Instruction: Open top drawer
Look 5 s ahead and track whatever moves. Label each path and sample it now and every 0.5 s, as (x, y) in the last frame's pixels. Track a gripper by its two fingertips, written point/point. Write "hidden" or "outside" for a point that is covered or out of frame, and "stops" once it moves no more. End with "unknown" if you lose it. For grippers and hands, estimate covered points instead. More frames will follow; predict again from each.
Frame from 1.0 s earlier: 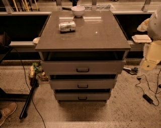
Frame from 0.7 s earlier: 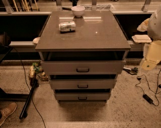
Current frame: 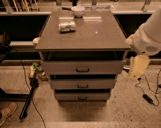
gray drawer with black handle: (83, 63) (83, 63) (83, 63) (83, 63) (83, 63) (83, 63) (83, 63) (83, 63) (83, 63) (83, 66) (84, 69)
robot gripper with yellow fingers: (133, 79)/(126, 42) (118, 89)/(112, 57) (111, 91)/(104, 61) (107, 88)/(100, 60) (103, 86)/(96, 59) (101, 82)/(94, 57) (99, 80)/(93, 57) (99, 81)/(93, 59) (99, 82)/(93, 61) (98, 80)/(95, 66) (99, 80)/(95, 71)

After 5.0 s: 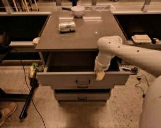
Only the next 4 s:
gray drawer with black handle: (84, 69) (83, 69) (84, 69) (84, 70) (84, 71) (84, 71) (84, 73) (84, 76) (84, 78)
robot gripper with yellow fingers: (99, 80)/(95, 71) (99, 80)/(96, 70) (99, 80)/(96, 71) (100, 82)/(97, 71) (103, 87)/(99, 73) (106, 92)/(101, 74) (108, 94)/(103, 77) (110, 95)/(106, 81) (112, 96)/(108, 85)

